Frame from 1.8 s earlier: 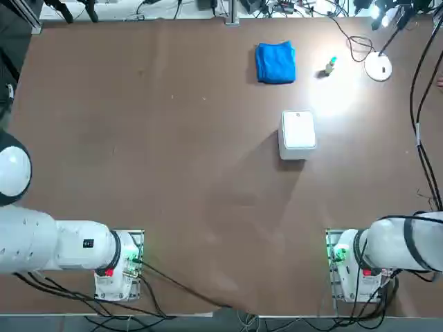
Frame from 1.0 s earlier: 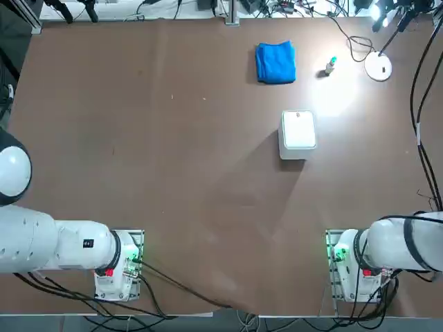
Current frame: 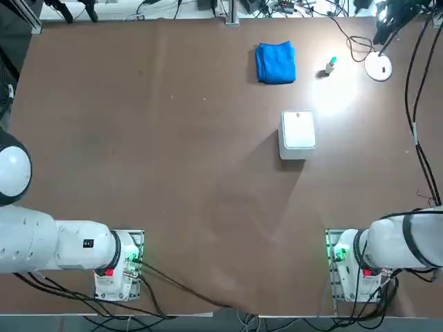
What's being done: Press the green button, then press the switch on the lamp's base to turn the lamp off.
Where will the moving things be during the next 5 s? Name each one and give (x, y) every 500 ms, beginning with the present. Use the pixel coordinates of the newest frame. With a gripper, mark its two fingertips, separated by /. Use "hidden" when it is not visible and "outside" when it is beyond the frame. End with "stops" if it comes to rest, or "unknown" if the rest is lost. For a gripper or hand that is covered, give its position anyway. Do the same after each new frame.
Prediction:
right gripper: (374, 44)/(381, 44) (360, 42)/(363, 43) (346, 49)/(349, 49) (339, 54)/(341, 55) (335, 57)/(338, 57) (332, 59)/(335, 59) stops

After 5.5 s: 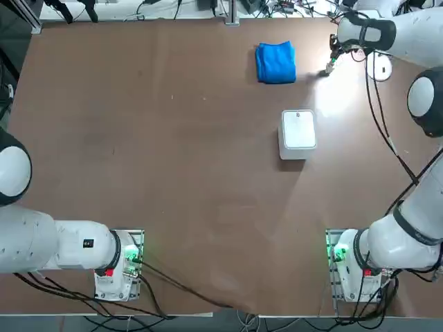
right gripper: (332, 58)/(334, 59) (348, 49)/(351, 50) (374, 52)/(377, 53) (408, 65)/(412, 66) (397, 71)/(400, 72) (389, 69)/(391, 71) (383, 70)/(386, 71) (381, 70)/(383, 72) stops

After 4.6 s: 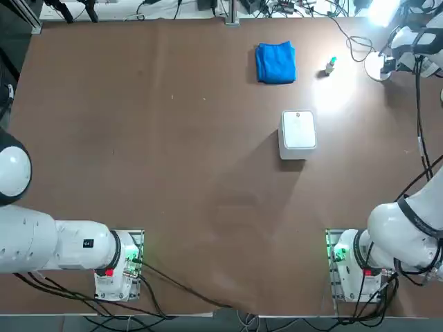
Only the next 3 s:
right gripper: (381, 72)/(383, 73) (380, 73)/(382, 74) (380, 73)/(382, 75) (380, 72)/(382, 73) (395, 66)/(399, 68) (401, 48)/(409, 53) (392, 28)/(415, 32)

